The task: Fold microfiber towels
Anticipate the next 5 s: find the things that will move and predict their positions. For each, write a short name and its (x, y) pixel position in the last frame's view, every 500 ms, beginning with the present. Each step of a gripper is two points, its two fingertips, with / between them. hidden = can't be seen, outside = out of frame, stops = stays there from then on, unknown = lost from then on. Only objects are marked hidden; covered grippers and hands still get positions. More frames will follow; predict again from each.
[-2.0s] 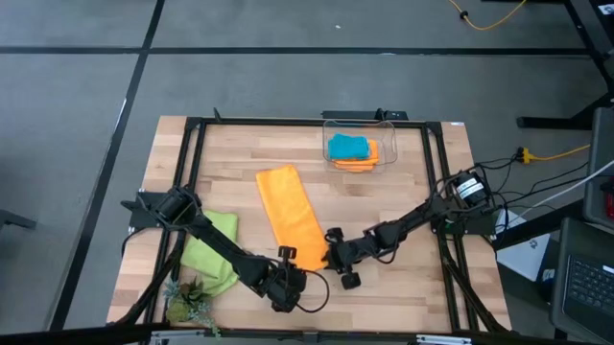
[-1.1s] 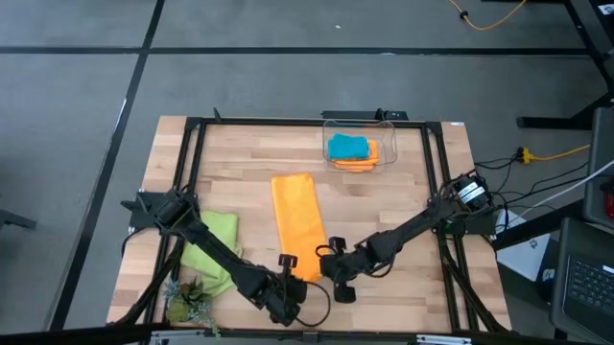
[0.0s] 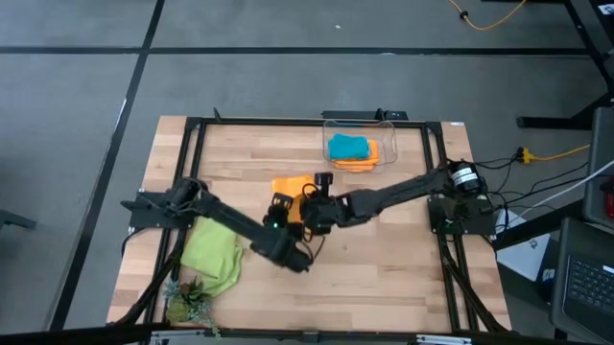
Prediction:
robot's left gripper: (279, 205)/(279, 205) (275, 185)/(275, 185) (276, 182)/(276, 183) (278, 168)/(276, 177) (249, 180)/(251, 190) (258, 191)/(263, 200) (274, 205)/(279, 214) stops
robot's right gripper: (308, 196)/(308, 196) (306, 181)/(306, 181) (309, 181)/(310, 176) (312, 186)/(314, 176) (326, 205)/(327, 196) (291, 205)/(293, 197) (273, 190)/(276, 182) (278, 177)/(281, 169) (273, 185)/(275, 177) (280, 178)/(283, 171) (276, 193)/(277, 185)

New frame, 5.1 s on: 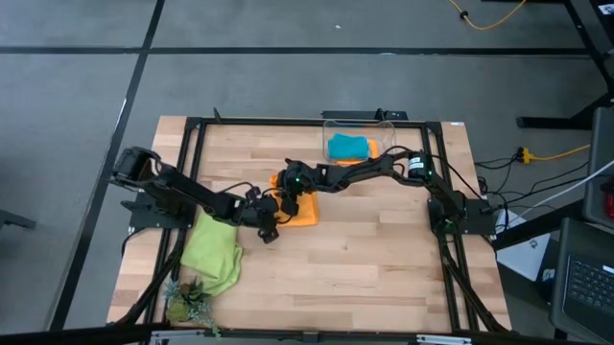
orange microfiber towel: (295, 198) (296, 197) (296, 199) (296, 200) (296, 201) (296, 201) (296, 201) (296, 201) (296, 202) (296, 214) (296, 228)
robot's left gripper: (276, 209)/(280, 218) (278, 212)/(282, 221) (284, 213)/(287, 222) (278, 220)/(280, 230) (277, 228)/(279, 238) (277, 228)/(279, 239) (278, 228)/(280, 239) (278, 226)/(280, 237) (278, 226)/(280, 237) (278, 228)/(280, 238) (283, 247)/(281, 259)
robot's right gripper: (275, 195)/(277, 187) (282, 175)/(285, 168) (285, 163)/(289, 155) (322, 187)/(325, 179) (348, 218)/(348, 209) (358, 227)/(357, 218) (333, 225)/(333, 216) (303, 213)/(306, 205) (287, 208)/(291, 201) (288, 238)/(291, 230) (316, 260)/(314, 250)

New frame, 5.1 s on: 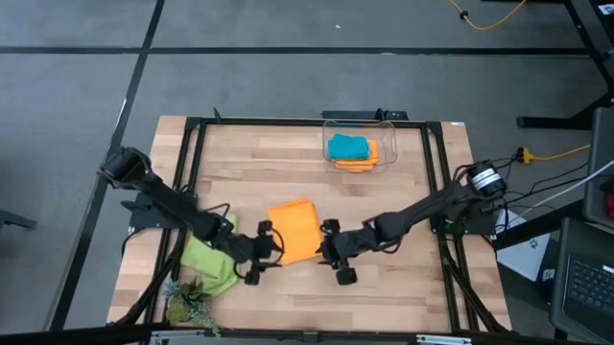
robot's left gripper: (285, 253)/(283, 265) (287, 249)/(284, 266) (292, 258)/(287, 275) (292, 260)/(288, 276) (288, 259)/(285, 273) (288, 253)/(286, 269) (285, 259)/(282, 275) (285, 257)/(282, 273) (284, 257)/(282, 273) (285, 258)/(282, 273) (288, 261)/(286, 277)

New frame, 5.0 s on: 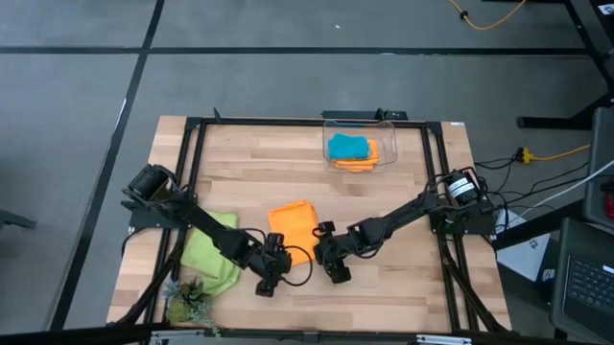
orange microfiber towel: (296, 232) (296, 232) (296, 232) (296, 235) (296, 241) (296, 249) (295, 261) (296, 259) (296, 257) stops
robot's left gripper: (288, 261)/(286, 277) (288, 262)/(285, 278) (285, 258)/(285, 270) (284, 263)/(284, 263) (282, 270)/(282, 270) (281, 278)/(281, 278) (279, 287)/(279, 287) (283, 271)/(283, 271) (280, 256)/(280, 256) (280, 250)/(280, 250) (280, 244)/(282, 251)
robot's right gripper: (320, 263)/(317, 250) (320, 263)/(317, 251) (319, 264)/(317, 251) (320, 266)/(318, 254) (318, 261)/(318, 260) (318, 270)/(318, 270) (321, 283)/(320, 283) (317, 266)/(317, 266) (312, 250)/(312, 250) (311, 241)/(311, 241) (311, 241)/(310, 238)

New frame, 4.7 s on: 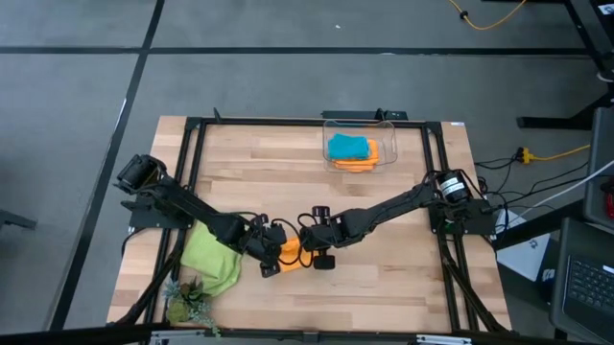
robot's left gripper: (281, 247)/(281, 248) (280, 244)/(282, 252) (277, 241)/(279, 250) (260, 223)/(263, 231) (248, 201)/(252, 209) (249, 204)/(252, 212) (250, 205)/(253, 213) (251, 205)/(254, 213) (255, 207)/(258, 215) (256, 210)/(259, 219) (271, 237)/(272, 246)
robot's right gripper: (311, 240)/(311, 239) (310, 243)/(309, 235) (307, 238)/(309, 222) (299, 242)/(303, 225) (287, 242)/(297, 227) (286, 242)/(298, 230) (285, 239)/(295, 227) (294, 267)/(294, 249) (303, 269)/(302, 252) (304, 266)/(303, 249) (313, 232)/(317, 216)

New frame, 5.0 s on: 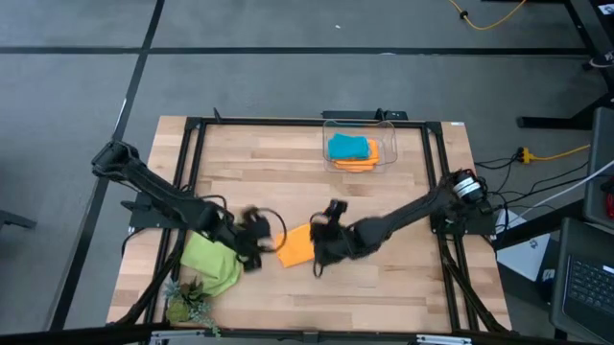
orange microfiber towel: (299, 244) (298, 233) (296, 223) (291, 216) (290, 217) (287, 222) (288, 223) (295, 221) (297, 222) stops
robot's left gripper: (271, 237)/(272, 246) (295, 269)/(295, 276) (278, 233)/(279, 240) (256, 210)/(258, 216) (258, 212)/(261, 218) (258, 216)/(260, 223) (267, 213)/(269, 219) (290, 199)/(291, 205) (279, 204)/(280, 210) (284, 208)/(285, 214) (284, 213)/(284, 219)
robot's right gripper: (313, 232)/(317, 216) (326, 215)/(332, 200) (327, 224)/(332, 207) (325, 227)/(328, 210) (314, 205)/(321, 191) (308, 236)/(311, 220) (315, 251)/(318, 236) (318, 247)/(322, 231) (319, 240)/(317, 224) (316, 231)/(311, 218) (315, 232)/(307, 222)

